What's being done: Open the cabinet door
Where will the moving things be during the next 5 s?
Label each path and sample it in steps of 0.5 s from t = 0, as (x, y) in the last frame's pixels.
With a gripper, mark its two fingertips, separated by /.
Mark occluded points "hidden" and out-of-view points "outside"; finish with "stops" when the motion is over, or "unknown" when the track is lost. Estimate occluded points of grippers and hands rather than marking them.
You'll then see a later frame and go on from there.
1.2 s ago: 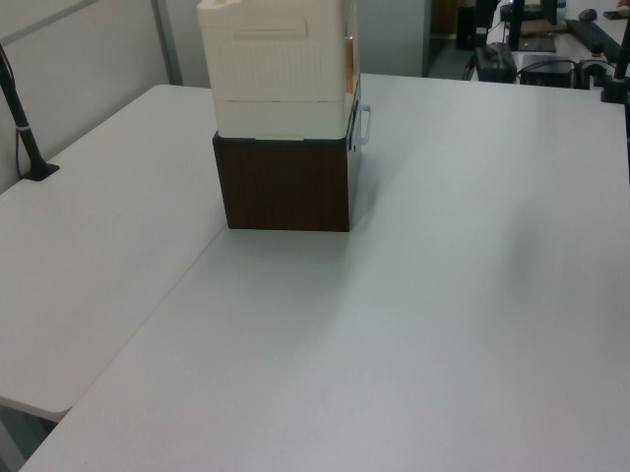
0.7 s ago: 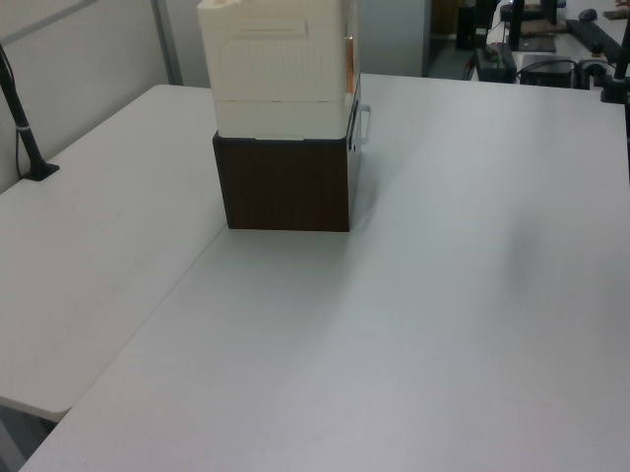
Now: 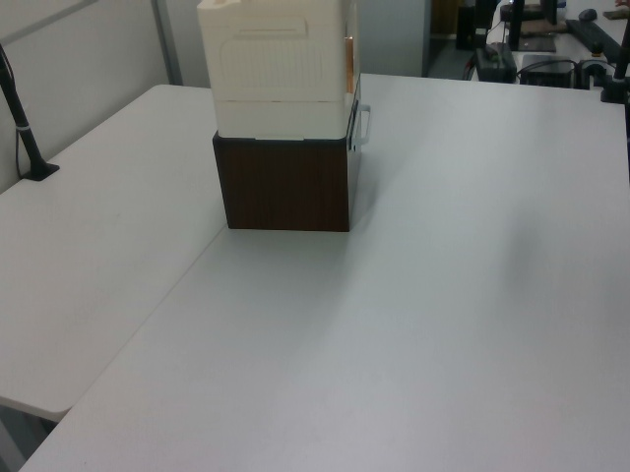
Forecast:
gripper: (485, 29)/(479, 47) (485, 32)/(478, 50) (464, 43)/(457, 62) (441, 47)/(434, 67) (402, 43)/(395, 59) (372, 48)/(364, 55) (358, 51)/(352, 56) stops

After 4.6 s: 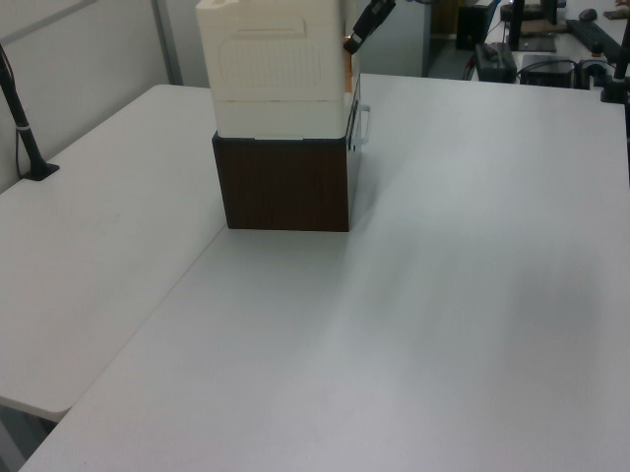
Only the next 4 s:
cream cabinet door with copper handle: (350, 37) (356, 40) (365, 40) (383, 37) (401, 30) (415, 23) (418, 18) stops
gripper: (350, 51)/(348, 53) (357, 52)/(356, 54) (386, 51)/(384, 53) (420, 45)/(417, 50) (461, 26)/(457, 34) (500, 5)/(493, 13) outside/(508, 8) (505, 3)/(496, 12) (485, 30)/(477, 45)

